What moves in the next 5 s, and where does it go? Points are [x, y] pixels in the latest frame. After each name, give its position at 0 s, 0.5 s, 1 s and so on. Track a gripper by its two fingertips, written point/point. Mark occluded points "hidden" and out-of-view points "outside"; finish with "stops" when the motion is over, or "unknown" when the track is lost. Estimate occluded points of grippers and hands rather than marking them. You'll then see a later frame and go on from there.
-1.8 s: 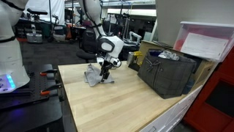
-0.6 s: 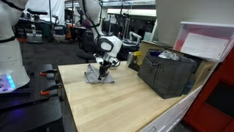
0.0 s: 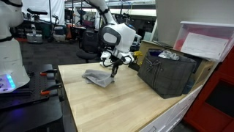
grey towel: [99, 78] [107, 84] [112, 96] [115, 100] [115, 100] [115, 100] [115, 99] [113, 93] [110, 87] stops
gripper: [112, 77]/[112, 77] [126, 79]/[126, 79] [128, 87]/[130, 84] [115, 75]/[119, 69] [105, 71]/[106, 65] [104, 80]/[103, 75] [107, 83]/[105, 81] [106, 77]/[106, 77] [109, 62]/[109, 62] [109, 59]/[108, 56] [109, 71]/[109, 64]

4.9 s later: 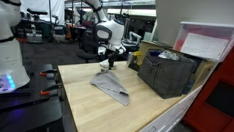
grey towel: [110, 86] [110, 86] [110, 86] [110, 86] [111, 87] [110, 88] [106, 89] [103, 90] [102, 89] [105, 86] [107, 86]
gripper: [110, 69]/[109, 62] [99, 78]/[100, 71] [91, 85]/[93, 78] [92, 87]/[94, 81] [95, 85]/[95, 83] [93, 84]/[93, 83] [83, 85]/[83, 85] [81, 83]/[81, 83] [83, 80]/[83, 80] [107, 67]/[107, 67] [120, 59]/[120, 58]

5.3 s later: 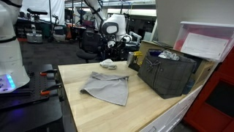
gripper: [123, 61]/[122, 58] [119, 67]/[118, 61] [105, 74]/[106, 68] [97, 80]/[99, 74] [94, 80]/[95, 76] [95, 77]/[95, 77] [101, 67]/[101, 67] [102, 57]/[102, 57] [102, 56]/[100, 54] [107, 65]/[106, 58] [96, 82]/[99, 74]

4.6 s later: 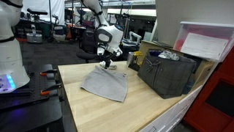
grey towel: [106, 84] [106, 84] [106, 84] [106, 84] [106, 83] [106, 83] [106, 82] [106, 80] [105, 78] [106, 74] [108, 71]
gripper: [106, 69]/[105, 62] [95, 84]/[99, 77] [96, 94]/[101, 87] [96, 97]/[102, 90] [100, 97]/[104, 92] [104, 93]/[104, 92] [106, 94]/[106, 93] [110, 86]/[111, 86] [110, 74]/[110, 74] [110, 64]/[110, 64] [111, 61]/[111, 61]

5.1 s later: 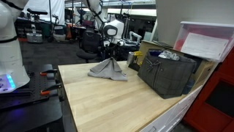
grey towel: [108, 71] [108, 73] [107, 73] [107, 73] [107, 73] [107, 73] [107, 73] [107, 73] [113, 79] [118, 86] [118, 90]
gripper: [112, 60]/[112, 59] [114, 58]/[114, 56] [115, 66]/[115, 61] [108, 76]/[109, 70] [111, 78]/[112, 72] [118, 78]/[118, 73] [124, 81]/[123, 78] [123, 79]/[123, 79] [126, 84]/[126, 84] [127, 101]/[127, 100] [118, 105]/[121, 103]

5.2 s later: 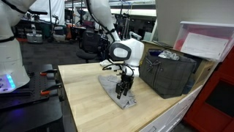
gripper: [119, 99]/[124, 96] [118, 80]/[124, 75] [111, 77]/[116, 72] [109, 80]/[113, 74] [109, 80]/[111, 77] [111, 78]/[111, 78] [114, 74]/[114, 74] [120, 68]/[121, 66] [125, 75]/[127, 69] [121, 88]/[128, 82] [118, 91]/[125, 86]

